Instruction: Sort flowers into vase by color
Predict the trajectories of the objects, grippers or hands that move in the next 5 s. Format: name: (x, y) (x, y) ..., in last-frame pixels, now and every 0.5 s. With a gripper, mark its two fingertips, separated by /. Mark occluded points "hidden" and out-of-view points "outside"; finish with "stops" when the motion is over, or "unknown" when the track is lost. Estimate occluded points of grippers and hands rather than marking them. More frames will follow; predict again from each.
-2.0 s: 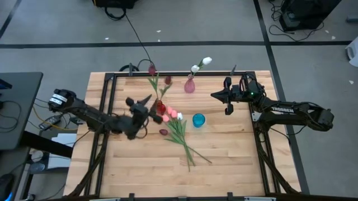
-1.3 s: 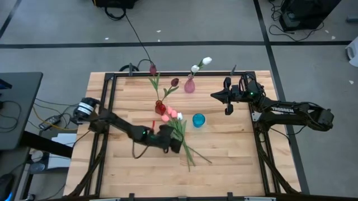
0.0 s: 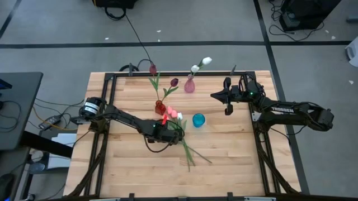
dark purple tulip: (180, 143) (180, 142) (180, 141) (180, 141) (180, 141) (180, 140) (181, 139) (182, 138) stops
robot's left gripper: (168, 137)/(174, 136) (167, 132)/(173, 132) (169, 131)/(172, 131) (174, 135)/(175, 135) (174, 138)/(180, 139) (179, 141)/(186, 141) (179, 142)/(185, 141) (179, 140)/(185, 140) (187, 137)/(193, 137) (190, 131)/(192, 135) (189, 124)/(190, 130)
robot's right gripper: (211, 95)/(211, 95) (211, 95)/(211, 95) (211, 95)/(211, 95) (211, 95)/(211, 95) (211, 95)/(211, 95) (211, 95)/(211, 95) (211, 95)/(211, 95) (211, 95)/(211, 95) (211, 95)/(211, 95) (211, 105)/(211, 105) (206, 119)/(206, 118)

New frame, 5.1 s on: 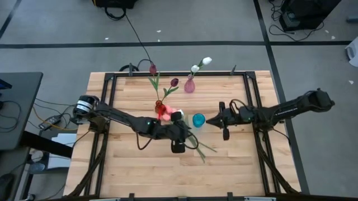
robot's left gripper: (191, 127)/(192, 133) (179, 122)/(179, 127) (166, 121)/(167, 126) (159, 122)/(161, 127) (159, 121)/(161, 126) (161, 130)/(161, 135) stops
robot's right gripper: (206, 122)/(206, 122) (199, 135)/(199, 135) (193, 141)/(193, 140) (190, 136)/(191, 134) (190, 135)/(191, 134) (192, 133)/(192, 133) (195, 128)/(195, 128) (189, 140)/(192, 136) (191, 137)/(195, 133) (192, 136)/(194, 134) (192, 129)/(193, 129)

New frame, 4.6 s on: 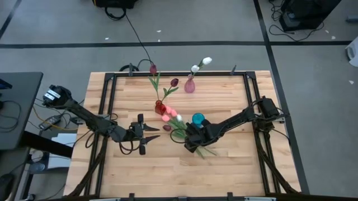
white tulip: (191, 133) (185, 132) (181, 131) (182, 135) (183, 139) (182, 139) (184, 135) (186, 134) (189, 129) (199, 104) (208, 82)
robot's left gripper: (160, 130)/(160, 136) (160, 130)/(160, 135) (174, 137)/(174, 143) (183, 137)/(183, 142) (183, 141)/(183, 141) (179, 138)/(179, 138) (176, 136)/(176, 136) (176, 136)/(176, 136) (176, 134)/(177, 138) (172, 130)/(174, 137) (165, 120)/(167, 126)
robot's right gripper: (193, 135)/(193, 135) (192, 126)/(192, 126) (177, 134)/(177, 134) (171, 135)/(171, 135) (174, 137)/(176, 134) (179, 137)/(181, 131) (177, 139)/(179, 134) (178, 136)/(180, 132) (183, 130)/(184, 129) (192, 108)/(192, 107) (204, 82)/(204, 81)

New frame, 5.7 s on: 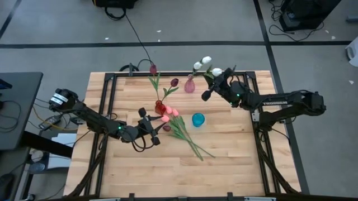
white tulip: (210, 75) (196, 71) (192, 71) (190, 73) stops
robot's left gripper: (163, 116)/(166, 122) (164, 116)/(166, 122) (164, 117)/(166, 123) (164, 117)/(166, 123) (164, 117)/(166, 123) (164, 118)/(166, 124) (154, 119)/(156, 125) (150, 117)/(153, 123) stops
robot's right gripper: (203, 74)/(203, 74) (192, 71)/(192, 71) (189, 74)/(189, 73) (189, 80)/(192, 76) (192, 99)/(194, 95) (182, 129)/(184, 124) (179, 136)/(180, 131) (178, 134)/(179, 129) (178, 121)/(180, 117) stops

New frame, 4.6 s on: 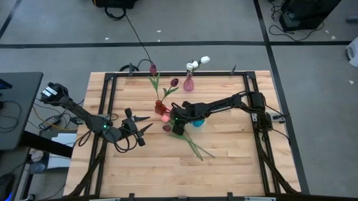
pink tulip: (184, 130) (184, 130) (184, 130) (184, 130) (184, 130) (185, 126) (184, 123) (191, 112) (201, 98) (199, 98) (197, 98)
robot's right gripper: (176, 122)/(178, 118) (177, 120)/(178, 118) (176, 118)/(176, 117) (177, 122)/(179, 118) (177, 123)/(179, 119) (176, 121)/(176, 120) (176, 117)/(176, 117) (185, 107)/(186, 106) (199, 95)/(199, 95) (197, 102)/(199, 99) (199, 128)/(201, 123)

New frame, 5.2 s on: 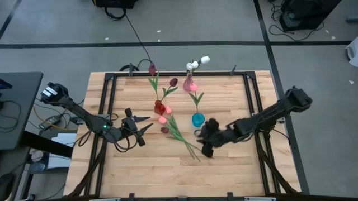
dark purple tulip: (181, 140) (181, 140) (181, 140) (180, 139) (171, 134) (163, 130) (155, 130) (150, 132) (148, 133) (143, 128) (138, 124)
robot's left gripper: (150, 117)/(153, 123) (153, 124)/(155, 130) (154, 124)/(155, 131) (154, 125)/(156, 131) (155, 126)/(156, 132) (157, 129)/(158, 135) (166, 132)/(167, 139) (169, 137)/(169, 138) (169, 137)/(169, 137) (163, 130)/(163, 130) (154, 115)/(154, 115)
robot's right gripper: (196, 141)/(198, 136) (187, 148)/(189, 143) (185, 141)/(186, 137) (187, 142)/(187, 141) (186, 137)/(186, 137) (175, 133)/(175, 133) (163, 133)/(163, 133) (163, 134)/(163, 133) (169, 138)/(170, 134) (189, 134)/(191, 130) (207, 122)/(208, 118)

